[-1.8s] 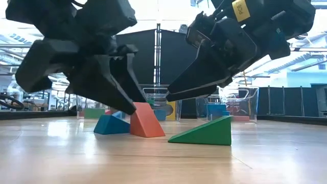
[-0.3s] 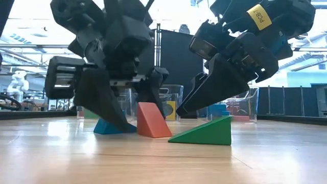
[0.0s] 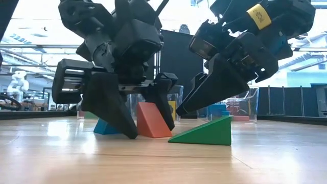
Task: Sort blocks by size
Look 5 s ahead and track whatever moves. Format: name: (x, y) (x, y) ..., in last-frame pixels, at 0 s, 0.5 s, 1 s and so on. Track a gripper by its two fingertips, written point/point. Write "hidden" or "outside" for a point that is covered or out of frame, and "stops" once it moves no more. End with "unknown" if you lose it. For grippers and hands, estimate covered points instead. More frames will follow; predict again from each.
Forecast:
red wedge block: (152, 122) (152, 122) (158, 87) (141, 60) (126, 55) (118, 76) (115, 105) (116, 111) stops
robot's left gripper: (170, 131)/(134, 139) (159, 130)/(147, 132) (165, 94)/(158, 94) (144, 60)/(142, 59) (127, 55)/(128, 56) (116, 77)/(118, 77) (113, 104)/(115, 104) (116, 106)/(118, 106) (112, 103)/(116, 103) (118, 62)/(122, 58) (110, 60)/(115, 51)

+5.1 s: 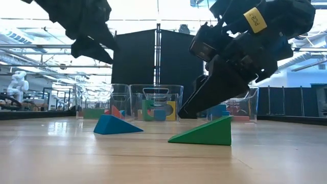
blue wedge block: (114, 126) (114, 126) (114, 126) (114, 126) (116, 119) (118, 107) (112, 79) (108, 68) (104, 64) (101, 59) (112, 67)
robot's left gripper: (113, 63)/(118, 51) (121, 95)/(127, 84) (124, 101)/(131, 96) (111, 128)/(121, 129) (112, 129)/(117, 129) (113, 113)/(116, 113) (107, 82)/(110, 81) (97, 63)/(99, 62) (94, 60)/(97, 60) (97, 59)/(100, 60) (108, 65)/(110, 66)
robot's right gripper: (186, 111)/(180, 115) (178, 99)/(173, 105) (184, 108)/(177, 111) (187, 111)/(179, 113) (188, 113)/(180, 115) (193, 115)/(185, 119) (197, 115)/(188, 119) (200, 115)/(193, 120) (198, 114)/(192, 119) stops

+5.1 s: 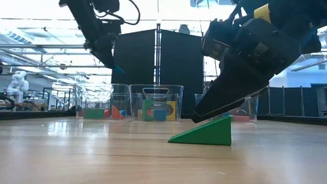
blue wedge block: (114, 68) (112, 82) (110, 94) (108, 100) (107, 106) (107, 111) stops
robot's left gripper: (109, 66)/(112, 67) (104, 82)/(107, 82) (106, 94)/(109, 95) (106, 102)/(109, 102) (107, 102)/(110, 102) (108, 101)/(113, 102) (108, 87)/(114, 87) (119, 52)/(121, 48) (132, 23)/(127, 13) (154, 64)/(151, 60) (155, 87)/(153, 86)
robot's right gripper: (197, 112)/(194, 120) (199, 113)/(195, 120) (199, 113)/(195, 120) (199, 113)/(195, 120) (199, 113)/(195, 119) (199, 113)/(195, 119) (196, 106)/(192, 114) (215, 74)/(200, 87) (228, 88)/(215, 96) (228, 132)/(215, 129) (218, 135)/(211, 132)

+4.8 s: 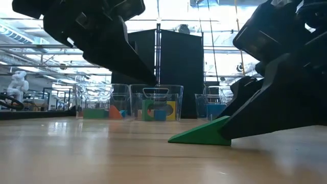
green wedge block: (207, 133) (205, 132) (191, 112) (169, 89) (157, 81) (149, 63) (146, 40) (145, 34) (148, 34) (157, 36) (165, 37)
robot's left gripper: (156, 83)/(154, 81) (155, 89)/(153, 87) (155, 88)/(148, 89) (153, 78)/(134, 90) (148, 78)/(128, 96) (138, 69)/(121, 86) (155, 24)/(139, 32) (156, 30)/(148, 36) (155, 28)/(151, 32) (146, 24)/(145, 26) (136, 16)/(136, 17)
robot's right gripper: (221, 133)/(211, 130) (217, 135)/(212, 133) (204, 117)/(202, 118) (185, 88)/(183, 98) (168, 71)/(168, 85) (164, 56)/(165, 71) (162, 31)/(162, 48) (161, 23)/(161, 41) (161, 16)/(160, 36) (158, 22)/(160, 39) (173, 38)/(176, 50)

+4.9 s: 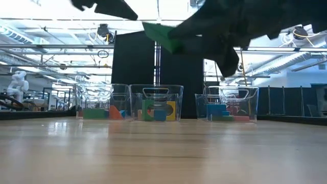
green wedge block: (165, 37) (165, 34) (164, 32) (164, 32) (163, 31) (167, 32) (168, 32) (148, 30) (139, 40) (133, 54) (126, 68)
robot's left gripper: (137, 18)/(137, 19) (126, 28)/(119, 29) (155, 25)/(140, 30) (159, 29)/(146, 35) (158, 25)/(151, 28) (161, 27)/(158, 28) (162, 30)/(161, 31) (144, 26)/(144, 26) (136, 36)/(136, 36) (129, 52)/(130, 52) (118, 63)/(119, 63)
robot's right gripper: (171, 35)/(174, 48) (174, 35)/(177, 48) (172, 32)/(174, 46) (171, 30)/(174, 45) (171, 30)/(173, 45) (170, 29)/(174, 48) (187, 58)/(195, 74) (195, 76)/(203, 87) (197, 78)/(204, 89) stops

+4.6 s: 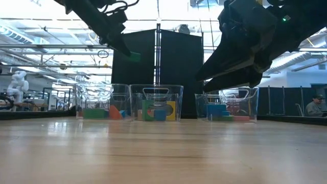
green wedge block: (131, 56) (125, 71) (119, 87) (112, 102) (111, 106) (109, 109) (107, 112) stops
robot's left gripper: (128, 54)/(129, 54) (118, 63)/(119, 63) (111, 84)/(112, 84) (108, 95)/(109, 96) (107, 95)/(108, 96) (118, 83)/(120, 83) (115, 63)/(116, 61) (104, 68)/(106, 66) (102, 68)/(104, 66) (98, 68)/(102, 67) (92, 75)/(96, 74)
robot's right gripper: (197, 79)/(204, 89) (196, 79)/(204, 89) (200, 84)/(206, 91) (204, 90)/(210, 97) (204, 90)/(210, 97) (207, 91)/(210, 97) (228, 64)/(234, 68) (273, 80)/(276, 78) (285, 90)/(287, 89) (282, 89)/(282, 89) (273, 87)/(273, 87)

